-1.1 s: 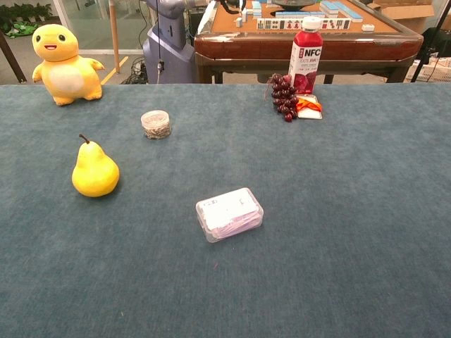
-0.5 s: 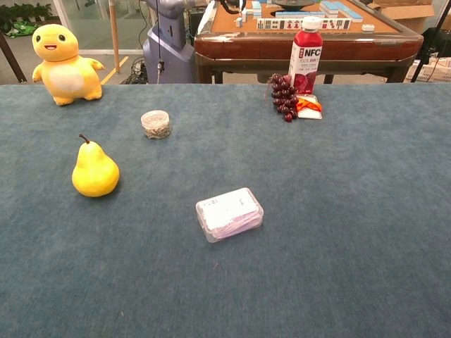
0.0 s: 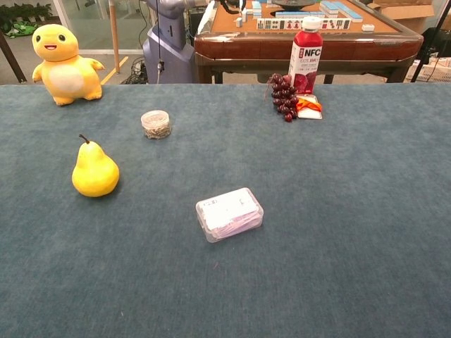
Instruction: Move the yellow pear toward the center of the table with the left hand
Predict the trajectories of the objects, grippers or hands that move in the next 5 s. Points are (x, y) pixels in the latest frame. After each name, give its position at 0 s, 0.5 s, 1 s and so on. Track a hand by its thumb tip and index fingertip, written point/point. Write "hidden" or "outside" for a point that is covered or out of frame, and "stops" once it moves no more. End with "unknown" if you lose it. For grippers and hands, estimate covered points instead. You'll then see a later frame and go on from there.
yellow pear: (95, 171) (95, 171) (95, 171) (97, 170) (107, 166) (120, 160) (123, 155) (123, 155) (131, 153) (143, 149) (143, 149)
left robot hand: outside (2, 193)/(26, 106) (35, 189)/(61, 106) (60, 186)/(85, 111) (84, 177)/(107, 105) (107, 177)/(132, 107) (116, 172)/(143, 102) (92, 161)/(116, 93) (113, 159)/(135, 90) (136, 160)/(158, 89) (107, 149)/(129, 82)

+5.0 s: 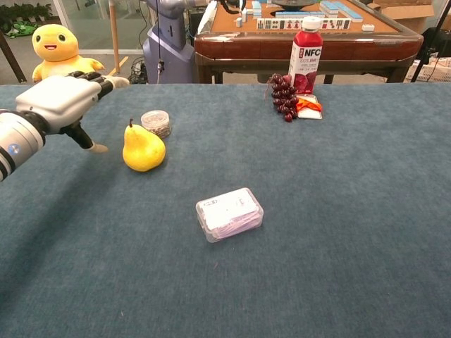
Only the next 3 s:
yellow pear: (143, 149) (149, 148) (170, 148) (183, 148) (187, 147) stops
left robot hand: (107, 149)/(129, 82) (133, 144)/(149, 77) (151, 148)/(170, 80) (171, 153)/(192, 81) (169, 160)/(198, 82) (99, 168)/(142, 84) outside

